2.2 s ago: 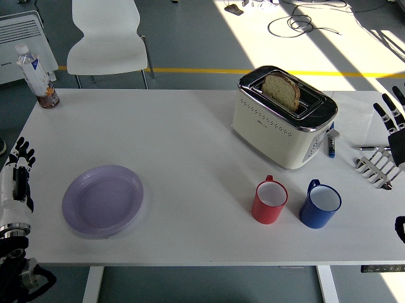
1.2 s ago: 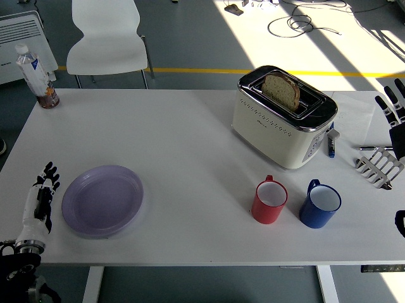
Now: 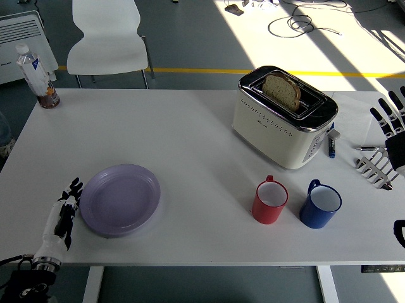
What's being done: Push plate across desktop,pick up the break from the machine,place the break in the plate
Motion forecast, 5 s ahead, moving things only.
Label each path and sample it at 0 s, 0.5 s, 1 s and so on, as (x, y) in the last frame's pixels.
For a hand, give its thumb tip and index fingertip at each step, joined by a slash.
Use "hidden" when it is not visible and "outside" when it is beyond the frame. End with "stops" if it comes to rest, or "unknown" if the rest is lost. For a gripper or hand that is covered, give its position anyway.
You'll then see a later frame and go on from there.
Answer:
purple plate: (120, 200) (125, 201) (131, 201) (137, 201) (145, 201) (153, 202) (162, 203) (168, 204) (173, 206) (179, 208) (186, 210)
left robot hand: (72, 197)/(77, 178) (76, 197)/(82, 177) (80, 194)/(88, 175) (84, 192)/(93, 172) (88, 188)/(99, 168) (95, 185)/(107, 167) (103, 182)/(118, 166) (107, 180)/(124, 164) (113, 178)/(131, 164) (119, 177)/(139, 163) (125, 175)/(146, 163)
right robot hand: (404, 107)/(404, 86) (404, 111)/(404, 89) (404, 110)/(404, 88) (404, 110)/(404, 88) (404, 107)/(404, 85) (404, 105)/(404, 83) (404, 104)/(404, 82) (404, 102)/(404, 80) (404, 99)/(404, 77) stops

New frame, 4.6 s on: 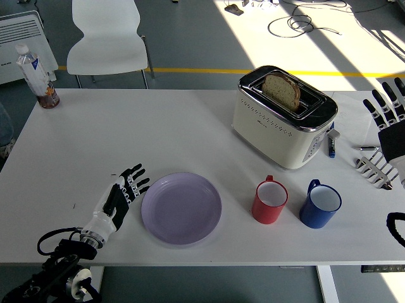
purple plate: (181, 208) (187, 210) (189, 211) stops
left robot hand: (121, 177)/(140, 164) (126, 174)/(147, 162) (115, 171)/(134, 157) (94, 166)/(113, 150) (42, 154)/(53, 140) (10, 146)/(15, 133) (2, 143)/(6, 130) (2, 142)/(6, 130) (3, 141)/(8, 129) (4, 141)/(9, 129) (10, 150)/(14, 138)
right robot hand: (404, 99)/(404, 77) (404, 98)/(404, 76) (404, 92)/(404, 70) (404, 79)/(404, 56) (370, 51)/(376, 30) (322, 52)/(333, 27) (290, 66)/(299, 38) (268, 77)/(275, 54) (268, 84)/(275, 62) (273, 88)/(280, 70) (276, 93)/(285, 76)

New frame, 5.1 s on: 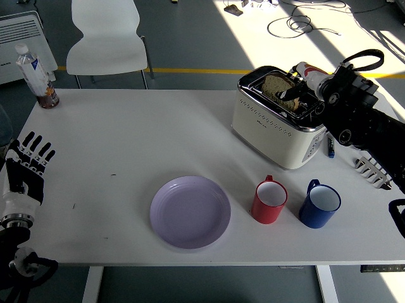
slice of bread: (280, 99) (280, 97) (279, 87) (276, 56) (269, 38) (232, 108) (199, 171) (193, 188) (196, 191) (198, 189) (197, 186)
right robot hand: (277, 95)/(285, 78) (279, 90)/(285, 75) (278, 78)/(282, 62) (273, 43)/(278, 26) (268, 22)/(275, 6) (227, 90)/(231, 73) (193, 152)/(196, 134) (188, 170)/(190, 153) (192, 176)/(193, 159) (194, 176)/(191, 157) (193, 167)/(185, 138)

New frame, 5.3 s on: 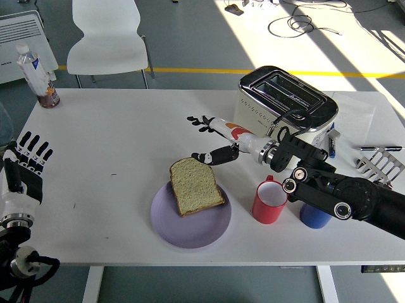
left robot hand: (9, 152)/(14, 141) (14, 158)/(20, 148) (8, 157)/(13, 146) (2, 149)/(7, 137) (1, 147)/(6, 135) (0, 147)/(4, 134) (1, 145)/(6, 133) (3, 143)/(9, 131) (1, 136)/(4, 123) (0, 134)/(1, 121) (0, 134)/(0, 121)
right robot hand: (192, 155)/(187, 118) (210, 112)/(211, 74) (365, 56)/(345, 25) (404, 92)/(404, 67) (404, 113)/(404, 90) (404, 115)/(404, 92) (404, 119)/(404, 96) (404, 123)/(404, 101) (404, 121)/(404, 98) stops

